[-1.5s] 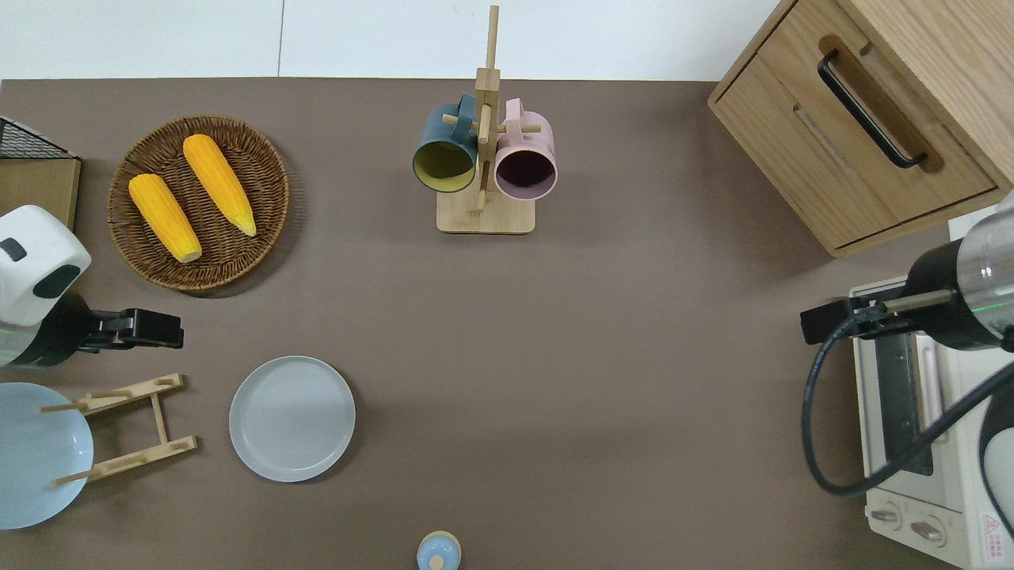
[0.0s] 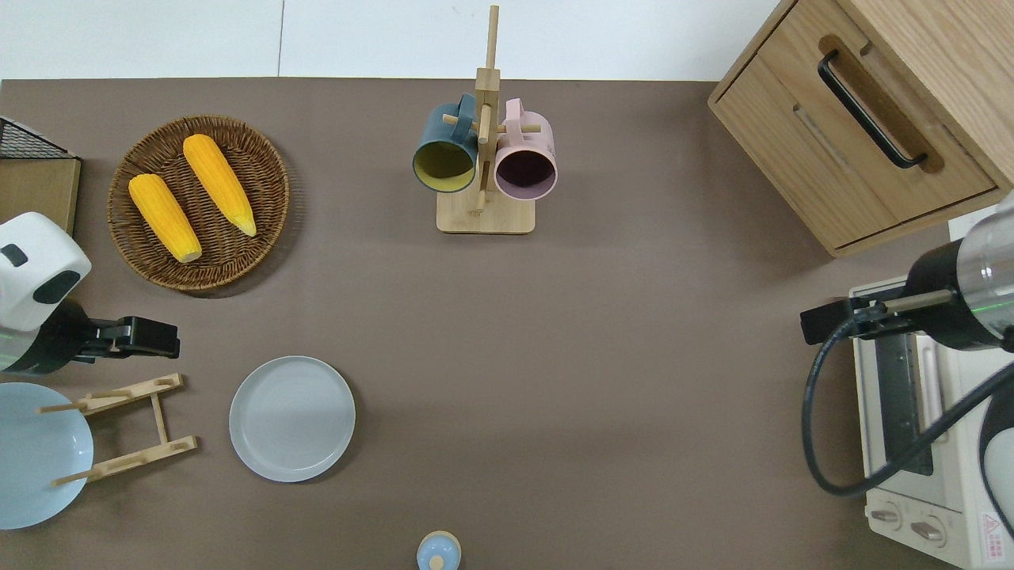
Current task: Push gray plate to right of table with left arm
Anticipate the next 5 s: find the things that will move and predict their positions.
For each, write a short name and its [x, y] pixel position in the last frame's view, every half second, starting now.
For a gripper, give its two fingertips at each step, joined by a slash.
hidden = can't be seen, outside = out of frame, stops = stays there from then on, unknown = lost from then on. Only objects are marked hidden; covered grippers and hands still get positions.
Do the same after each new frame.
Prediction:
robot's left gripper: [171, 353]/[92, 360] [178, 358]/[101, 364] [206, 377]/[135, 383] [225, 392]/[158, 398] [240, 406]/[177, 412] [251, 415]/[190, 421] [256, 418]/[197, 424] [266, 421]/[209, 426] [268, 422]/[214, 427] [259, 422]/[237, 424] [249, 422]/[243, 423]

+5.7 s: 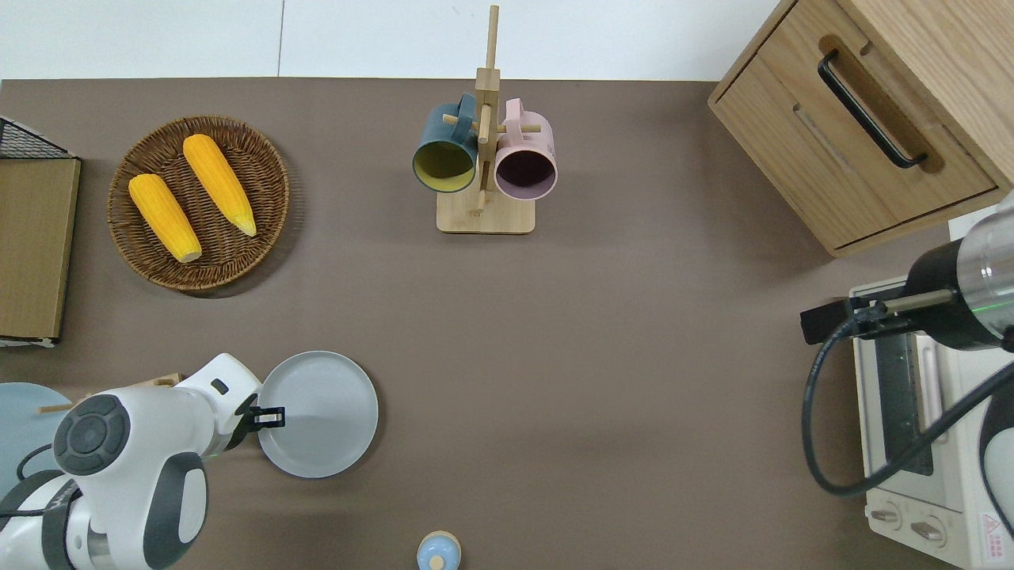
gray plate: [317, 413] [345, 413] [377, 412] [416, 405] [500, 390] [548, 382] [582, 379] [606, 378] [620, 379] [634, 381] [637, 382]
robot's left gripper: [265, 422]/[259, 422] [289, 423]/[283, 424] [329, 425]/[324, 426] [388, 420]/[383, 422] [453, 412]/[447, 414] [497, 409]/[492, 411] [538, 409]/[533, 411] [573, 410]/[568, 413] [588, 412]/[584, 415] [600, 398]/[567, 417] [588, 384]/[539, 415]

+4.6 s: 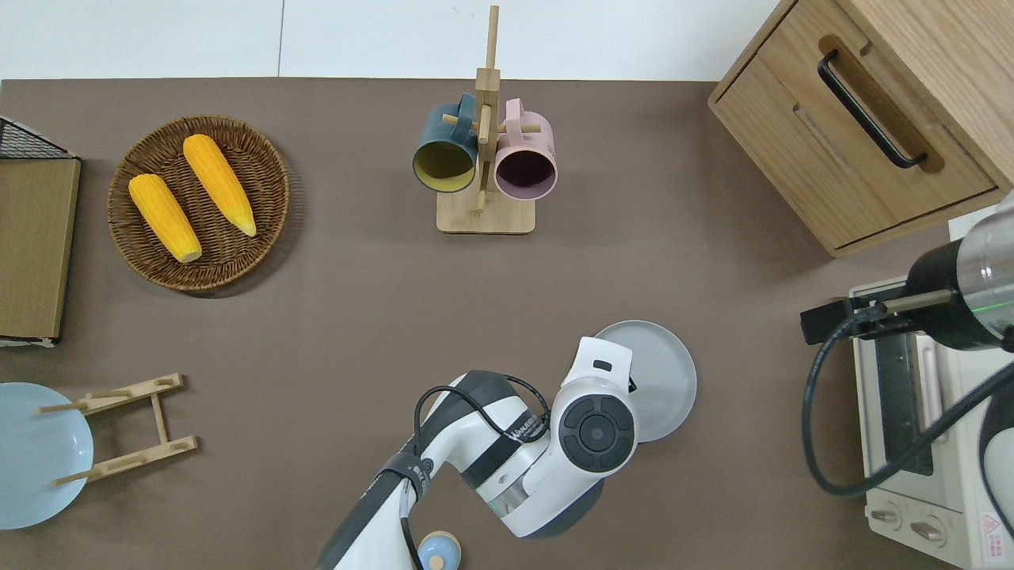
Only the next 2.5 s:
robot's left gripper: [601, 394]/[562, 416] [579, 382]/[528, 413] [519, 331]/[460, 361] [429, 311]/[358, 339] [301, 313]/[218, 332] [208, 314]/[124, 327]

